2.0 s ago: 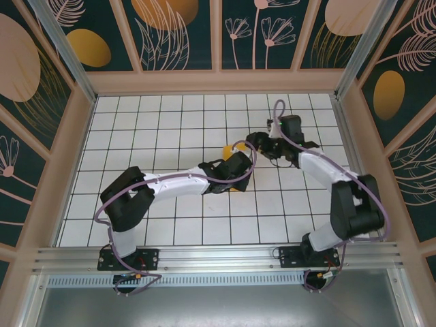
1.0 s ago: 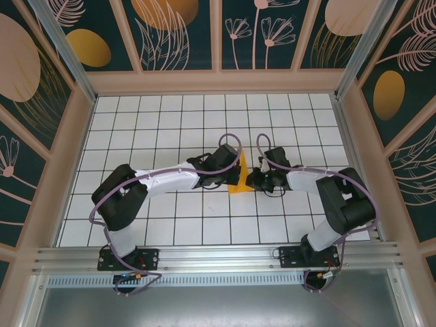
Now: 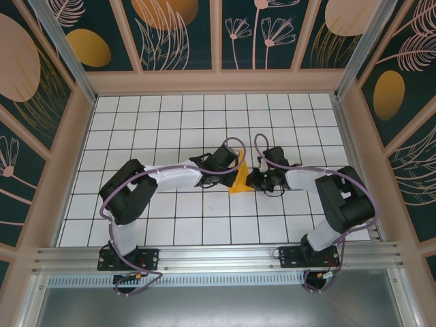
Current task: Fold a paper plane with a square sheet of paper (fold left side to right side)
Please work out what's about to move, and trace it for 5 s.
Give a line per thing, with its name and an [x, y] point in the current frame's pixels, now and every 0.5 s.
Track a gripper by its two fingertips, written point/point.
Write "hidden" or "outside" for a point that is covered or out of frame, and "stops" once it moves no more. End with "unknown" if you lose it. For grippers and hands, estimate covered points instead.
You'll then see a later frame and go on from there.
robot's right gripper: [247, 184]/[248, 184] [247, 184]/[248, 184] [247, 184]/[248, 184] [247, 184]/[248, 184] [247, 184]/[248, 184] [247, 184]/[248, 184] [246, 184]/[248, 184] [244, 173]/[246, 174] [239, 168]/[240, 169] stops

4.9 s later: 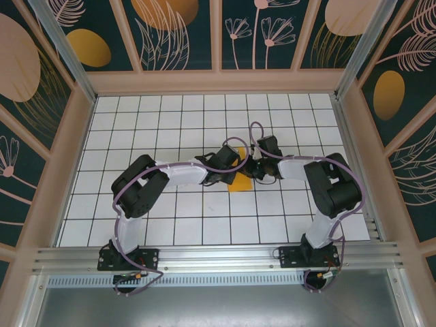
robot's left gripper: [227, 172]/[228, 172] [227, 172]/[228, 172] [224, 157]/[231, 159] [234, 179]/[240, 180] [233, 184]/[239, 185] [232, 186]/[237, 187] stops
robot's right gripper: [237, 169]/[238, 170] [238, 172]/[239, 172] [238, 172]/[239, 172] [238, 172]/[239, 172] [238, 172]/[239, 172] [238, 171]/[239, 172] [237, 173]/[237, 173] [234, 178]/[234, 178] [235, 176]/[236, 176] [241, 169]/[242, 169] [251, 157]/[252, 157]

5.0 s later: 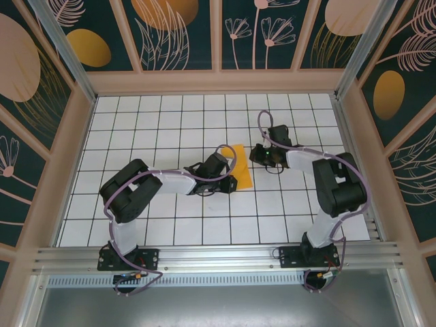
robot's left gripper: [232, 185]/[235, 186] [232, 185]/[235, 186] [229, 190]/[232, 190] [225, 194]/[228, 195] [232, 184]/[235, 185] [231, 188]/[233, 188] [230, 187]/[233, 188] [230, 187]/[232, 188] [230, 187]/[232, 187] [223, 184]/[231, 186] [217, 173]/[227, 174]
robot's right gripper: [251, 157]/[252, 157] [239, 169]/[240, 170] [238, 171]/[239, 171] [238, 171]/[239, 171] [238, 171]/[239, 171] [237, 166]/[238, 166] [232, 174]/[233, 175] [237, 172]/[238, 172] [243, 164]/[243, 164] [251, 156]/[256, 158] [252, 164]/[260, 169]

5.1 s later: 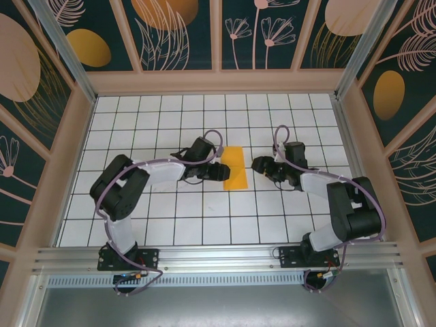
orange paper sheet: [234, 168] [232, 166] [233, 155] [237, 136] [241, 118] [224, 117] [225, 119] [219, 127] [209, 148] [212, 165] [215, 167]
robot's left gripper: [220, 174]/[228, 175] [220, 169]/[221, 169] [220, 168]/[221, 168] [199, 154]/[212, 153] [202, 137]/[211, 137] [215, 139]/[217, 139] [218, 140]/[218, 140] [216, 144]/[216, 144] [199, 168]/[199, 168] [209, 178]/[210, 178] [225, 173]/[235, 178]
robot's right gripper: [251, 165]/[259, 169] [241, 167]/[248, 172] [230, 163]/[236, 167] [240, 150]/[240, 150] [245, 121]/[245, 121] [229, 122]/[229, 122] [229, 123]/[229, 123] [253, 121]/[260, 123] [277, 141]/[290, 146] [279, 146]/[291, 151] [279, 153]/[291, 158]

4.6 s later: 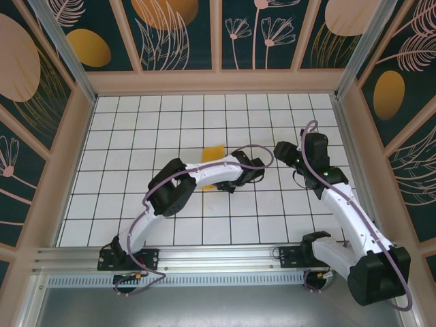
robot's left gripper: [212, 180]/[214, 181] [224, 171]/[236, 176] [185, 156]/[202, 155] [184, 160]/[197, 155] [196, 166]/[206, 162] [203, 169]/[210, 165] [207, 170]/[215, 166] [210, 169]/[211, 169] stops
robot's right gripper: [279, 147]/[292, 152] [276, 154]/[288, 160] [235, 156]/[246, 159] [217, 148]/[227, 151] [219, 152]/[228, 153] [219, 152]/[228, 153] [219, 152]/[228, 154] [219, 152]/[230, 154] [223, 164]/[237, 161] [209, 198]/[221, 186] [207, 192]/[216, 182]

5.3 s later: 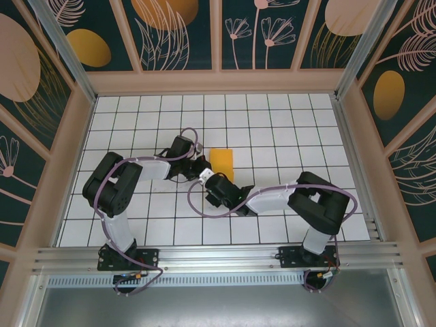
robot's left gripper: [212, 171]/[212, 171] [208, 173]/[212, 171] [204, 159]/[209, 157] [219, 160]/[223, 158] [219, 160]/[223, 159] [219, 160]/[223, 159] [220, 160]/[223, 159] [220, 160]/[223, 159] [220, 160]/[223, 159] [216, 153]/[221, 152] [215, 162]/[219, 161]
robot's right gripper: [211, 187]/[213, 185] [211, 186]/[212, 186] [210, 187]/[211, 187] [211, 186]/[211, 186] [222, 181]/[223, 181] [226, 173]/[226, 173] [229, 174]/[229, 174] stops

